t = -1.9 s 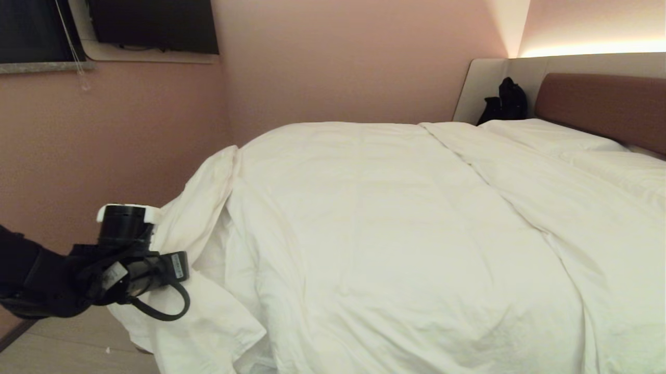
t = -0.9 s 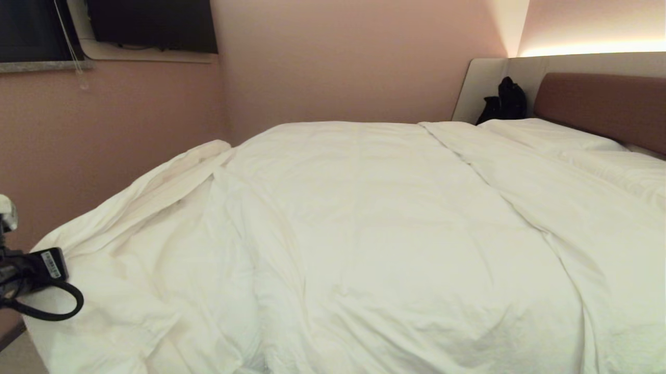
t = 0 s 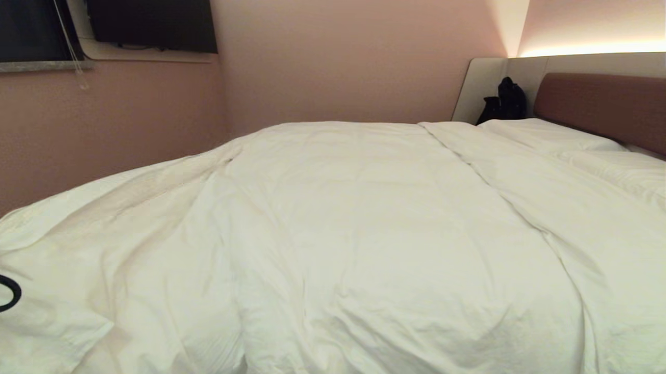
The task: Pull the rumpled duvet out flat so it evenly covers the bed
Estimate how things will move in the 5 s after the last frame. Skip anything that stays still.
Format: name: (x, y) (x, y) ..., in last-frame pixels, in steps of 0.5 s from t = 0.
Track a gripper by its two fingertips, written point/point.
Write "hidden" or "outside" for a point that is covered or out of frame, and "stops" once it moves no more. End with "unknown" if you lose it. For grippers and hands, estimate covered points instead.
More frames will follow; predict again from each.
white duvet: (346, 255) (340, 253) (335, 251) (330, 249) (330, 249) (336, 253) (358, 257) (378, 261) stops
robot's left gripper: outside outside outside outside outside outside outside outside outside outside/(1, 186) outside/(40, 184)

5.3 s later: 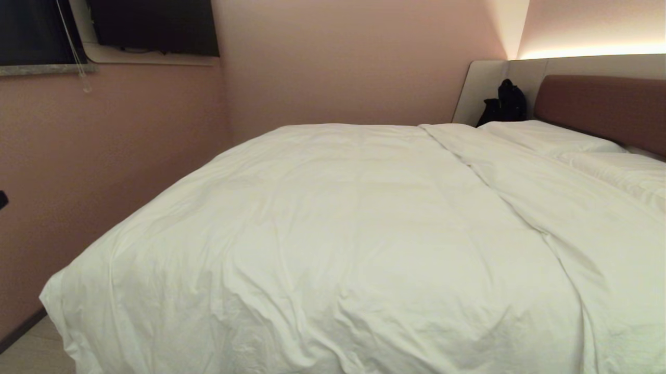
white duvet: (376, 262) (376, 262) (376, 262) (376, 262) (376, 262) (376, 262) (376, 262) (384, 262) (400, 261) (416, 260) (429, 259)
robot's left gripper: outside/(13, 190) outside outside outside outside outside outside stops

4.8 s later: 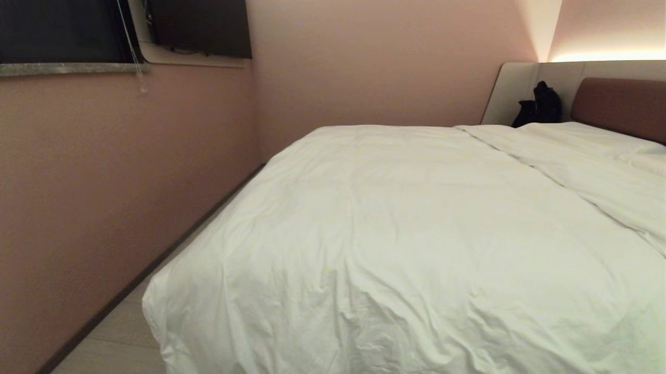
white duvet: (424, 260) (438, 259) (452, 258) stops
robot's left gripper: outside outside outside outside outside outside outside (130, 241)/(131, 240) (206, 253)/(207, 252) (205, 295)/(207, 295) (201, 306)/(202, 306)

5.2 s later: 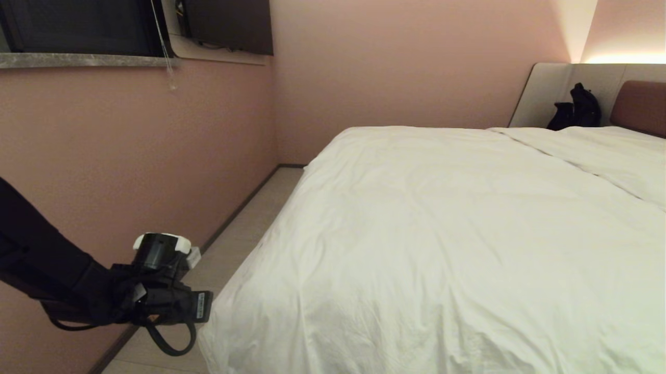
robot's left gripper: (203, 307)/(205, 307) (206, 308)/(226, 309) (202, 303)/(237, 305) (199, 305)/(240, 309) (201, 302)/(243, 305) (191, 299)/(235, 302) (188, 301)/(231, 305) (187, 301)/(231, 304) (202, 302)/(216, 303) (202, 300)/(203, 300) (170, 300)/(171, 300)

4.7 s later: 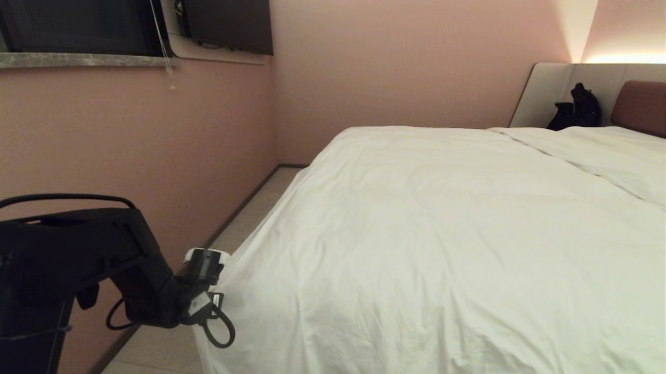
robot's left gripper: (196, 300)/(197, 300) (164, 300)/(166, 300) (160, 302)/(161, 303) (156, 299)/(158, 299) (151, 297)/(153, 297) (149, 298)/(154, 298) (150, 295)/(182, 295) (145, 282)/(189, 280) (151, 259)/(199, 247) (177, 240)/(194, 231) (193, 231)/(194, 230)

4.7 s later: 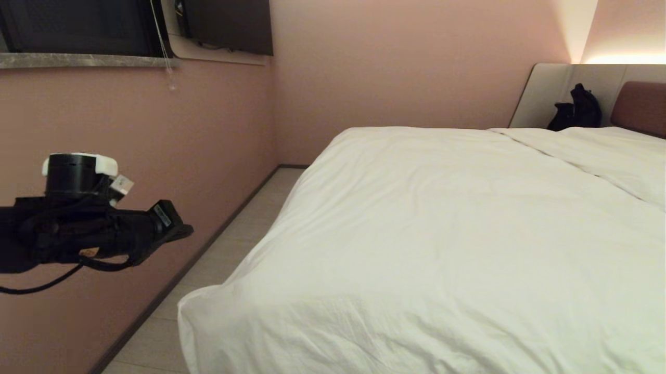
robot's left gripper: (192, 229)/(193, 228) (188, 235)/(189, 234) (181, 262)/(182, 261) (171, 283)/(172, 282) (171, 292)/(172, 292) (172, 295)/(173, 294) (183, 293)/(184, 293) (192, 295)/(193, 294) (194, 297)/(195, 297) (200, 294)/(201, 293) (194, 298)/(195, 298)

